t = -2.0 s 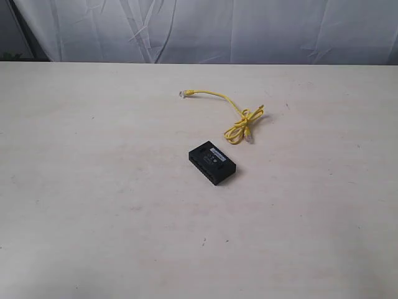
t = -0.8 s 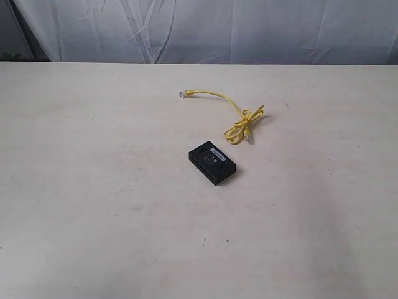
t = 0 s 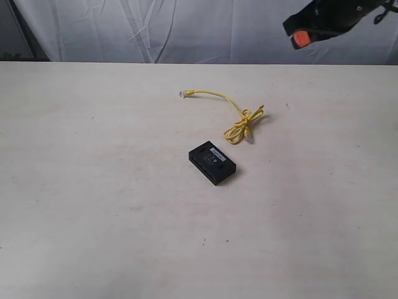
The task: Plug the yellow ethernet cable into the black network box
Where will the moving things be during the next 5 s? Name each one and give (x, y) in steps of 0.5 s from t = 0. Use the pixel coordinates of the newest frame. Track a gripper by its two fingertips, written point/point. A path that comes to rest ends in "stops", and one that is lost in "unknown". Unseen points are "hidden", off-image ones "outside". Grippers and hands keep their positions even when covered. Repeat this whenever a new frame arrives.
yellow ethernet cable: (237, 117) (237, 117) (237, 117) (236, 118) (255, 112) (280, 114) (310, 153) (328, 192) stops
robot's right gripper: (291, 44)/(291, 44) (231, 66)/(234, 65) (221, 109)/(235, 99) (228, 119)/(243, 108) (237, 116)/(239, 115) (281, 111)/(282, 110) (319, 166)/(321, 165) (314, 174)/(325, 167) (286, 158)/(295, 146) (267, 173)/(265, 150) (257, 176)/(256, 160)

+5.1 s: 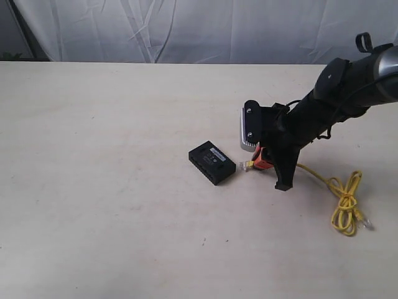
yellow ethernet cable: (331, 193) (332, 194) (338, 199) (338, 199) (339, 201) (339, 201) (339, 202) (340, 202) (339, 201) (339, 209) (332, 221)
robot's left gripper: outside outside outside (44, 105)/(44, 105) (128, 99)/(128, 99) (191, 105)/(191, 105) (225, 126)/(226, 126) (213, 148)/(213, 148) (229, 142)/(229, 142) (208, 158)/(208, 158) (191, 154)/(191, 154)
robot's right gripper: (256, 168)/(256, 163) (259, 165)/(259, 160) (262, 172)/(262, 167) (261, 172)/(261, 167) (259, 179)/(259, 174) (260, 176)/(260, 171) (262, 175)/(262, 170) (262, 175)/(262, 170) (261, 174)/(261, 170) (255, 180)/(255, 175) (257, 192)/(256, 188)

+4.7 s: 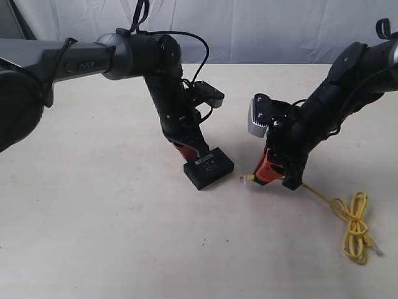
yellow ethernet cable: (340, 214) (327, 226) (321, 230) (314, 233) (308, 234) (310, 235) (311, 237) (302, 247) (292, 257) (284, 251) (279, 249)
robot's left gripper: (194, 161)/(194, 161) (180, 148)/(180, 148) (181, 147)/(181, 147) (192, 141)/(192, 141) (192, 146)/(192, 146) (194, 146)/(194, 146) (199, 144)/(199, 144) (200, 151)/(200, 151) (200, 155)/(200, 155) (201, 155)/(201, 155) (203, 154)/(204, 154)
robot's right gripper: (256, 183)/(255, 178) (248, 183)/(248, 179) (259, 155)/(261, 153) (255, 170)/(256, 169) (241, 183)/(242, 180) (245, 188)/(247, 184) (246, 193)/(248, 188) (242, 174)/(245, 170) (239, 187)/(243, 184) (235, 185)/(238, 181) (235, 180)/(238, 176)

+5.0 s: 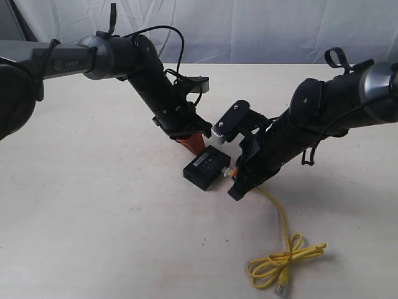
yellow ethernet cable: (279, 249) (279, 249) (279, 249) (279, 248) (279, 249) (280, 249) (278, 245) (276, 243) (276, 243) (276, 243) (274, 240)
robot's right gripper: (235, 180)/(238, 176) (233, 180)/(235, 175) (232, 184)/(234, 179) (231, 185)/(234, 180) (232, 185)/(235, 181) (235, 184)/(238, 180) (230, 181)/(234, 178) (230, 178)/(233, 174) (229, 180)/(232, 176) (228, 177)/(231, 173) (233, 176)/(237, 172)

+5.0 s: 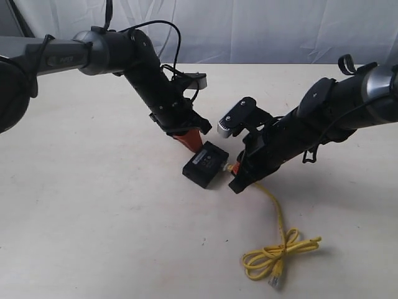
yellow ethernet cable: (274, 240) (277, 245) (291, 255) (301, 264) (283, 245) (267, 226) (267, 225) (263, 222) (252, 205) (237, 180) (232, 167)
robot's left gripper: (200, 151)/(201, 151) (201, 156)/(201, 156) (195, 151)/(195, 151) (181, 116)/(181, 116) (204, 148)/(205, 149) (223, 203)/(248, 222) (236, 245)/(264, 270) (250, 253)/(253, 255) (226, 231)/(228, 234) (202, 206)/(204, 209) (181, 180)/(182, 183)
robot's right gripper: (233, 176)/(237, 172) (236, 180)/(239, 176) (259, 191)/(261, 187) (269, 180)/(272, 179) (254, 147)/(256, 148) (259, 136)/(262, 136) (258, 134)/(261, 134) (259, 133)/(261, 134) (254, 125)/(263, 128) (282, 100)/(301, 106) (286, 89)/(306, 94)

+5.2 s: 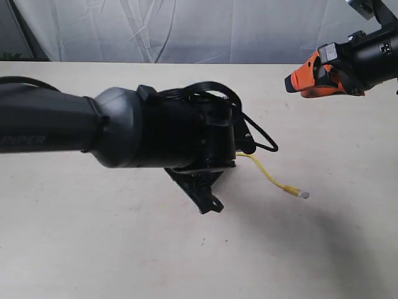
yellow ethernet cable: (233, 166) (250, 189) (244, 186) (238, 184) (235, 183) (235, 183) (235, 183) (235, 183) (235, 183) (245, 182) (267, 173)
robot's left gripper: (179, 164)/(180, 167) (195, 164)/(203, 190) (191, 139)/(200, 183) (151, 150)/(168, 188) (138, 179)/(143, 186) (142, 181)/(142, 182) (142, 181)/(143, 181) stops
robot's right gripper: (286, 85)/(305, 91) (286, 83)/(306, 90) (287, 82)/(308, 87) (280, 95)/(296, 92) (294, 124)/(294, 124) (308, 206)/(295, 196) (302, 224)/(271, 207) (308, 232)/(278, 217) (302, 250)/(272, 237) (292, 246)/(281, 241) (297, 232)/(291, 229)

